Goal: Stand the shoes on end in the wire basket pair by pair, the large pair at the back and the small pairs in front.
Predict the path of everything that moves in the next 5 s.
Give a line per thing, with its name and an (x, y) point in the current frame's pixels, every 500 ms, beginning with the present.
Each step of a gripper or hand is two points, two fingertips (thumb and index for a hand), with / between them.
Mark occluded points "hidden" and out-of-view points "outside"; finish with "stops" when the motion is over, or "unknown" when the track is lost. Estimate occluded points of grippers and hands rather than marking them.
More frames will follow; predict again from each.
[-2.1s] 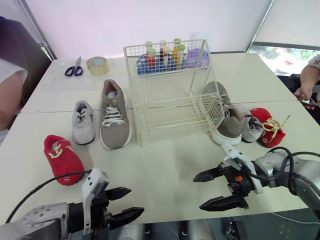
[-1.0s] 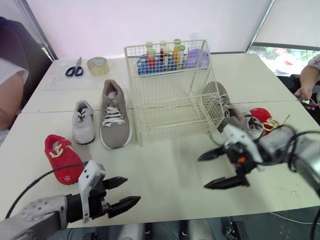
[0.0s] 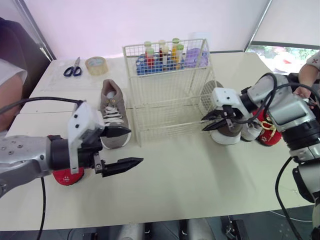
large grey sneaker: (222, 113) (222, 113) (220, 113) (222, 113) (223, 113) (223, 113) (224, 109) (226, 56) (217, 8) (163, 26) (131, 26)
large grey sneaker: (114, 115) (114, 115) (113, 115) (115, 115) (116, 115) (117, 115) (117, 115) (112, 115) (108, 115) stops
small white shoe: (246, 123) (246, 123) (245, 122) (247, 123) (248, 123) (249, 123) (247, 122) (239, 118) (230, 115) stops
small red shoe: (265, 127) (263, 127) (260, 125) (262, 126) (264, 127) (265, 127) (265, 126) (264, 123) (263, 121) stops
left gripper: (131, 130)/(143, 159) (136, 130)/(148, 158) (134, 130)/(146, 157) (144, 134)/(155, 158) (154, 138)/(164, 160) (155, 137)/(166, 158) (154, 135)/(165, 155) (125, 84)/(132, 95) (95, 33)/(98, 34) (90, 27)/(93, 26) (91, 17)/(92, 15)
right gripper: (201, 119)/(202, 130) (197, 125)/(196, 131) (192, 128)/(194, 139) (215, 123)/(210, 131) (239, 117)/(227, 122) (236, 118)/(225, 121) (236, 112)/(230, 114) (241, 55)/(237, 56) (240, 3)/(236, 5) (208, 16)/(204, 27) (207, 21)/(203, 30)
hand on the right: (301, 96)/(294, 94) (302, 97)/(294, 94) (299, 97)/(291, 94) (301, 98)/(293, 95) (303, 99)/(295, 97) (302, 100)/(294, 97) (302, 100)/(295, 97) (299, 96)/(291, 94) (295, 93)/(286, 91) outside outside

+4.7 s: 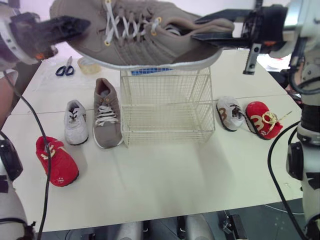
large grey sneaker: (142, 33) (123, 21) (104, 10) (126, 16) (137, 22) (166, 20) (202, 17) (194, 31) (187, 45) (179, 59) (185, 58)
left gripper: (88, 24)/(91, 23) (92, 13)/(93, 10) (94, 2)/(92, 0) (111, 21)/(111, 16) (119, 34)/(120, 29) (121, 53)/(125, 53) (122, 74)/(131, 79) (120, 83)/(131, 91) (118, 93)/(132, 103) (117, 102)/(132, 115) (84, 85)/(105, 96)
right gripper: (195, 22)/(191, 37) (214, 21)/(210, 25) (216, 10)/(211, 8) (194, 0)/(188, 0) (190, 0)/(183, 0) (206, 0)/(201, 0) (227, 0)/(225, 0) (218, 12)/(212, 19) (209, 24)/(200, 37) (199, 35)/(187, 56) (225, 21)/(218, 46)

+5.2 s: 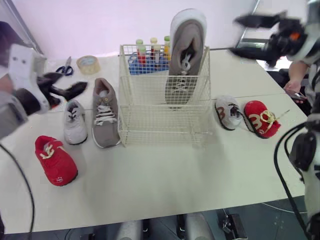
white wire basket: (165, 95) (170, 95) (170, 95) (172, 95) (176, 95) (177, 95) (176, 95) (176, 95) (178, 95) (176, 96) (173, 97)
large grey sneaker: (186, 58) (192, 59) (192, 59) (194, 59) (198, 58) (199, 58) (198, 59) (199, 59) (202, 60) (201, 62) (198, 63)
large grey sneaker: (106, 113) (110, 112) (110, 112) (111, 92) (113, 41) (140, 12) (154, 28) (152, 43) (152, 59) (151, 60) (148, 63)
small white shoe: (227, 113) (233, 114) (233, 114) (234, 114) (237, 115) (237, 115) (237, 115) (237, 115) (238, 116) (237, 116) (234, 116)
small white shoe: (75, 122) (79, 120) (79, 120) (80, 119) (83, 117) hidden hidden (84, 117) (85, 117) (85, 118) (85, 120)
small red shoe: (261, 119) (266, 121) (266, 121) (268, 122) (271, 123) (271, 123) (270, 122) (270, 123) (271, 124) (269, 123) (267, 123)
left gripper: (63, 74)/(87, 83) (86, 83)/(90, 87) (100, 94)/(104, 99) (108, 80)/(111, 84) (104, 30)/(109, 32) (127, 0)/(132, 0) (141, 9)/(146, 11) (140, 36)/(148, 40) (125, 63)/(149, 70) (130, 87)/(151, 102) (151, 118)/(169, 137)
right gripper: (234, 20)/(229, 49) (191, 101)/(198, 134) (194, 103)/(200, 139) (201, 94)/(203, 130) (217, 67)/(209, 102) (231, 49)/(217, 82) (234, 49)/(220, 80) (230, 49)/(216, 80) (235, 55)/(222, 80) (266, 77)/(251, 90) (278, 109)/(259, 114)
hand on the right: (293, 92)/(285, 89) outside outside outside outside outside outside outside outside outside (298, 98)/(290, 94)

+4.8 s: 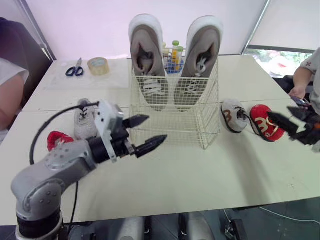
white wire basket: (174, 97) (173, 97) (170, 97) (168, 97) (166, 96) stops
large grey sneaker: (198, 63) (197, 63) (194, 63) (191, 62) (189, 61) stops
large grey sneaker: (149, 62) (147, 63) (144, 63) (141, 62) (138, 62) stops
small white shoe: (234, 116) (234, 116) (232, 114) (248, 91) (266, 69) hidden (151, 25) (143, 31) (126, 11) (132, 5) (151, 17)
small white shoe: (86, 120) (84, 121) (82, 123) (79, 124) (77, 124) stops
small red shoe: (267, 123) (266, 122) (264, 121) (263, 118) (262, 116) stops
left gripper: (150, 116)/(167, 136) (152, 121)/(172, 139) (154, 122)/(174, 140) (143, 109)/(162, 127) (115, 61)/(127, 71) (95, 11)/(98, 13) (110, 24)/(114, 26) (115, 28)/(118, 26) (101, 8)/(101, 7) (113, 4)/(113, 0) (133, 17)/(134, 12)
right gripper: (286, 107)/(267, 113) (265, 113)/(248, 117) (242, 112)/(227, 114) (252, 91)/(239, 94) (253, 44)/(243, 46) (205, 1)/(191, 16) (173, 13)/(153, 48) (187, 18)/(171, 53) (201, 3)/(190, 18) (196, 0)/(188, 0) (193, 0)/(186, 0)
hand on the right: (298, 98)/(290, 95) (298, 97)/(289, 94) (296, 95)/(287, 92) outside outside outside outside outside (291, 91)/(282, 88) stops

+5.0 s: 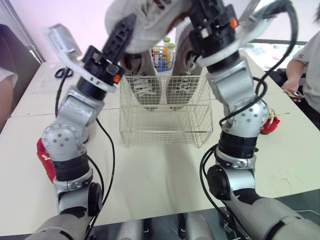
large grey sneaker: (189, 60) (190, 60) (190, 60) (190, 59) (190, 59) (190, 59) (190, 59) (193, 59) (194, 59) (195, 60) (197, 60)
small white shoe: (151, 17) (176, 37) (200, 57) (199, 81) (191, 93) (189, 96) (189, 97) (190, 97) (191, 97) (192, 97) (194, 97)
small white shoe: (76, 124) (76, 124) (76, 124) (76, 124) (76, 124) (76, 124) (76, 124) (76, 123) (76, 122) (68, 99) (56, 52)
small red shoe: (262, 116) (262, 116) (262, 116) (262, 116) (262, 116) (262, 116) (262, 116) (264, 117) (265, 117) (266, 118) (267, 119)
left gripper: (134, 19)/(134, 14) (135, 49)/(143, 50) (137, 80)/(151, 86) (134, 92)/(150, 100) (129, 93)/(144, 101) (114, 89)/(133, 96) (59, 90)/(65, 93) (71, 108)/(74, 113) (74, 116)/(77, 120) (63, 94)/(67, 98) (44, 45)/(49, 50)
right gripper: (193, 0)/(186, 0) (200, 20)/(193, 28) (207, 41)/(200, 56) (202, 61)/(196, 82) (195, 66)/(193, 91) (206, 52)/(203, 81) (181, 106)/(190, 139) (177, 123)/(186, 156) (177, 121)/(184, 154) (179, 115)/(184, 146) (181, 106)/(185, 135)

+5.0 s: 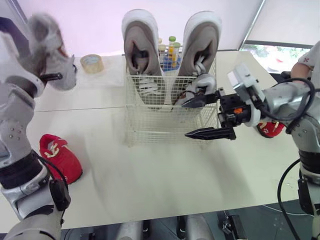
small white shoe: (53, 52) (104, 57) (146, 63) (149, 76) (150, 91) (154, 95) (156, 98) (156, 98) (153, 98) (153, 98) (151, 99)
left gripper: (41, 45)/(46, 50) (94, 51)/(98, 56) (137, 58)/(141, 63) (141, 74)/(144, 78) (137, 92)/(149, 95) (127, 92)/(150, 98) (122, 89)/(147, 101) (165, 109)/(187, 124) (180, 117)/(202, 136) (185, 120)/(207, 139) (182, 120)/(203, 139)
right gripper: (181, 106)/(185, 135) (187, 111)/(191, 139) (192, 117)/(196, 144) (192, 118)/(195, 145) (191, 116)/(193, 143) (192, 117)/(194, 143) (218, 97)/(217, 115) (291, 68)/(285, 67) (299, 114)/(276, 113) (292, 129)/(267, 127) (276, 124)/(258, 124)
hand on the right: outside outside (294, 93)/(286, 91) (298, 97)/(290, 94) (297, 96)/(289, 94) (297, 96)/(289, 94) outside (299, 97)/(290, 94) (297, 96)/(289, 93) (297, 95)/(288, 92) (294, 94)/(285, 91)

